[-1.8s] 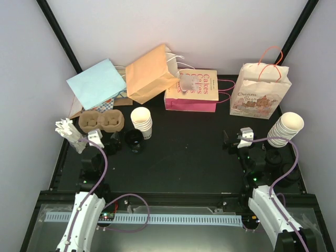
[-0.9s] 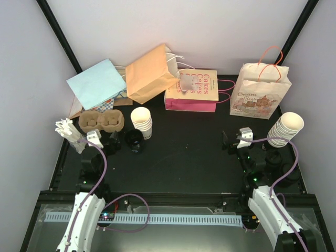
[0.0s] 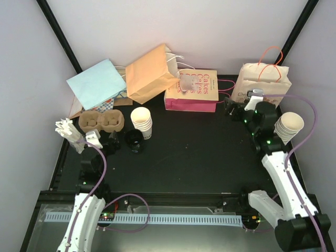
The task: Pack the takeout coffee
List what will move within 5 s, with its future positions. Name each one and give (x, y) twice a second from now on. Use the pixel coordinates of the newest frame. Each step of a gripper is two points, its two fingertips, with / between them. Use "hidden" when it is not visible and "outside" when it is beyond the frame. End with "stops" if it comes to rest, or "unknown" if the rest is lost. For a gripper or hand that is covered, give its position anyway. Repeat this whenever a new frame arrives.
orange paper bag: (151, 74) (151, 74) (151, 74) (151, 74) (151, 74) (151, 74) (151, 74) (154, 74) (158, 75) (162, 75) (175, 82)
robot's right gripper: (225, 99)/(245, 100) (214, 96)/(231, 99) (214, 93)/(232, 96) (203, 76)/(220, 79) (172, 71)/(187, 72) (164, 71)/(179, 71) (162, 67)/(175, 67) (158, 72)/(167, 71) (162, 73)/(163, 73) (171, 66)/(171, 66) (189, 64)/(189, 64)

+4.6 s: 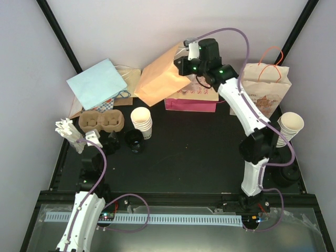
orange paper bag: (163, 75) (180, 84) (196, 93) (201, 126) (199, 136) (191, 135) (196, 134) (196, 134) (195, 134) (192, 134) (190, 135)
robot's left gripper: (97, 138)/(114, 132) (97, 138)/(114, 132) (97, 138)/(114, 132) (98, 138)/(116, 132) (109, 136)/(125, 132) (122, 120)/(136, 119) (120, 110)/(135, 110) (123, 131)/(137, 132) (131, 147)/(144, 149) (136, 142)/(149, 145) (131, 138)/(146, 142)
robot's right gripper: (175, 62)/(175, 62) (192, 65)/(192, 65) (207, 90)/(207, 90) (209, 115)/(209, 115) (204, 122)/(204, 122) (186, 130)/(200, 120) (186, 115)/(203, 105) (191, 109)/(211, 99) (217, 112)/(242, 109) (222, 104)/(244, 109) (214, 117)/(231, 122)

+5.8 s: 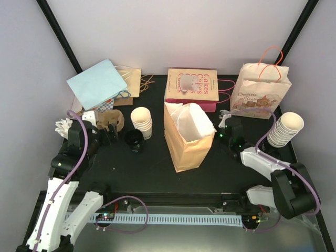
orange paper bag: (188, 137) (183, 136) (180, 135) (178, 136) (176, 136) (176, 137) (179, 138) (181, 139) (179, 141) (173, 143) (172, 143)
robot's right gripper: (201, 122)/(209, 125) (198, 123)/(204, 124) (195, 129)/(201, 129) (193, 132)/(200, 131) (189, 135)/(195, 135) (188, 142)/(194, 140) (190, 146)/(196, 144) (190, 149)/(196, 147) (189, 149)/(200, 146) (193, 136)/(208, 134) (197, 123)/(216, 120)

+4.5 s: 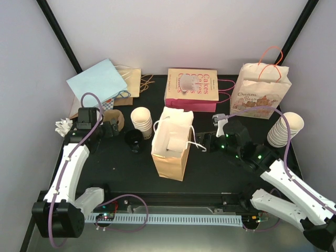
orange paper bag: (172, 143) (172, 143) (182, 144) (180, 144) (179, 143) (182, 137) (184, 130) (186, 126) stops
robot's left gripper: (98, 131)/(117, 126) (98, 131)/(118, 127) (98, 129)/(117, 125) (98, 127)/(118, 123) (99, 127)/(118, 123) (97, 126)/(116, 122) (96, 126)/(116, 122) (95, 125)/(114, 120) (97, 124)/(117, 120) (103, 121)/(117, 120) (111, 121)/(123, 120)
robot's right gripper: (194, 135)/(209, 133) (197, 122)/(217, 119) (200, 120)/(222, 117) (199, 109)/(218, 106) (197, 117)/(212, 114) (199, 119)/(203, 118) (200, 105)/(200, 105) (201, 97)/(209, 96) (202, 91)/(224, 88) (215, 108)/(237, 107) (217, 124)/(238, 124)

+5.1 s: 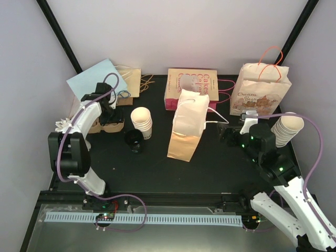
robot's left gripper: (112, 122)/(123, 121) (114, 125)/(120, 124) (113, 123)/(121, 123) (116, 121)/(124, 121) (117, 121)/(119, 121) (114, 117)/(116, 117) (111, 115)/(113, 115) (104, 108)/(106, 108) (102, 107)/(107, 107) (112, 118)/(122, 118) (112, 121)/(124, 121)

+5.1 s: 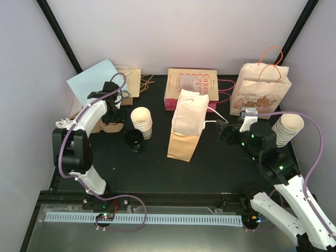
cardboard cup carrier: (101, 122) (101, 122) (100, 123) (101, 124) (104, 122) (107, 120) (106, 118) stops
robot's left gripper: (112, 121)/(124, 121) (114, 124)/(122, 124) (114, 122)/(117, 122) (111, 116)/(112, 116) (103, 111)/(105, 111) (97, 106)/(99, 106) (85, 101)/(87, 101) (84, 93)/(87, 92) (101, 83)/(103, 83) (105, 101)/(116, 100) (100, 116)/(117, 114)

